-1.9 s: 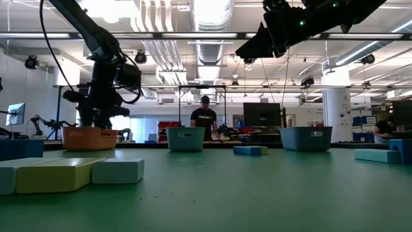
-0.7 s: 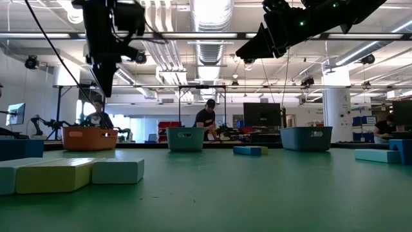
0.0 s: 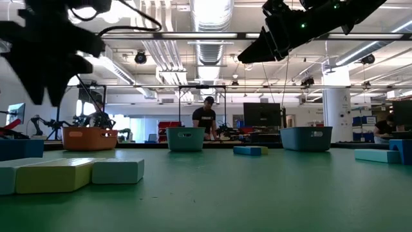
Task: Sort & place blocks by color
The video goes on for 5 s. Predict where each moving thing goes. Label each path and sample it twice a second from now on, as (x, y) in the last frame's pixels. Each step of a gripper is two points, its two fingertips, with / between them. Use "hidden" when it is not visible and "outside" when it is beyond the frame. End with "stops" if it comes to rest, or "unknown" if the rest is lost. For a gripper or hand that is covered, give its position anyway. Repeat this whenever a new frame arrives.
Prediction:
dark blue rectangular block: (19, 150) (19, 150) (21, 150) (22, 149) (40, 141) (161, 60) (187, 30) (189, 32) (188, 36) (187, 38) (188, 44)
robot's left gripper: (53, 105)/(39, 103) (33, 128)/(14, 129) (29, 131)/(2, 131) (25, 146)/outside (45, 140)/(33, 143) (163, 64)/(162, 64) (188, 39)/(189, 37) (190, 38)/(192, 35) (188, 42)/(190, 41) (188, 43)/(189, 42) (183, 49)/(186, 48)
robot's right gripper: (238, 59)/(242, 61) (238, 59)/(241, 61) (238, 59)/(241, 61) (239, 60)/(242, 62) (238, 57)/(240, 61) (206, 42)/(207, 49) (196, 26)/(196, 35) (199, 23)/(198, 31) (195, 23)/(194, 32) (181, 28)/(181, 33) (181, 32)/(181, 35)

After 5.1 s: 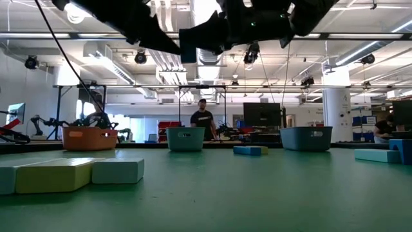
dark blue rectangular block: (188, 46) (187, 79) (186, 124) hidden hidden hidden hidden hidden hidden hidden hidden
light teal block: (15, 175) (15, 175) (15, 175) (15, 175) (15, 175) (15, 175) (15, 175) (15, 175) (14, 172) (9, 166) (6, 165)
robot's left gripper: (177, 52)/(179, 53) (151, 28)/(155, 29) (141, 14)/(145, 12) (142, 15)/(147, 14) (144, 18)/(148, 17) (151, 48)/(150, 44) (114, 64)/(84, 46) (67, 91)/(48, 83) (33, 155)/(33, 155) (12, 115)/(12, 115) (19, 102)/outside
robot's right gripper: (181, 36)/(181, 39) (181, 75)/(182, 76) (180, 120)/(181, 119) (183, 135)/(184, 134) (187, 111)/(188, 111) (209, 54)/(209, 62) (230, 11)/(226, 26) outside/(246, 8) stops

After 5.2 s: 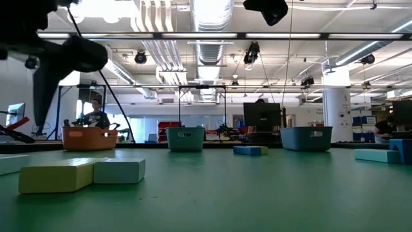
light teal block: (6, 165) (5, 165) (17, 157) (82, 116) (125, 78) (111, 97) (97, 117) hidden hidden hidden hidden
robot's left gripper: (37, 122)/outside (45, 152)/outside (21, 163)/outside (98, 109)/(83, 113) (124, 73)/(128, 73) (108, 97)/(114, 97) (92, 120)/(99, 121) (85, 133)/(95, 135) (93, 120)/(102, 121) (130, 75)/(137, 72) (157, 44)/(160, 38)
robot's right gripper: outside/(246, 5) outside/(246, 5) outside/(246, 6) outside/(248, 8) outside/(249, 10) (259, 24)/(251, 29) (272, 42)/(262, 44) (269, 46)/(262, 48) (268, 46)/(263, 48) (256, 41)/(254, 45) (255, 79)/(256, 80)

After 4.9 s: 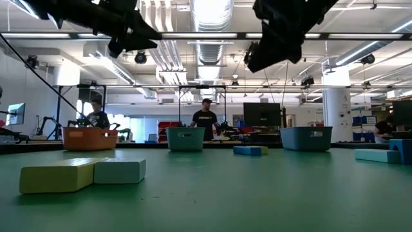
lime green block: (257, 150) (257, 150) (257, 150) (257, 150) (260, 150) (264, 149) (265, 150) (265, 150) (265, 150) (264, 150) (265, 135)
robot's right gripper: (250, 69)/(251, 71) (267, 107)/(268, 107) (260, 131)/(269, 132) (247, 136)/(264, 136) (250, 148)/(266, 146) (254, 148)/(262, 147) (256, 140)/(258, 140) (255, 139)/(259, 139) (254, 152)/(268, 149) (255, 151)/(262, 150) (254, 140)/(261, 138)

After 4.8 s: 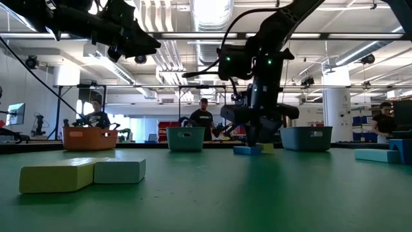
lime green block: (263, 148) (268, 116) (301, 110) hidden hidden hidden hidden hidden hidden hidden hidden
robot's right gripper: (252, 148)/(261, 146) (263, 118)/(270, 115) (296, 111)/(303, 109) (303, 127)/(313, 124) (290, 119)/(301, 116) (268, 101)/(278, 100) (266, 96)/(278, 99) (345, 102)/(366, 104) outside (393, 132)/outside (401, 144)/outside

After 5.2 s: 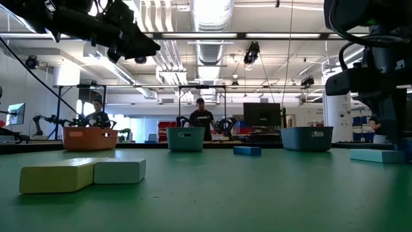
blue arch block: (406, 150) (406, 151) (407, 150) (400, 138) (333, 103) (246, 88) (205, 100) (194, 115) hidden hidden hidden
robot's right gripper: (404, 144)/outside (410, 147)/outside outside outside (331, 103)/(333, 104) (233, 88)/(234, 88) (205, 94)/(206, 94) (193, 112)/(194, 112) (191, 117)/(194, 117) stops

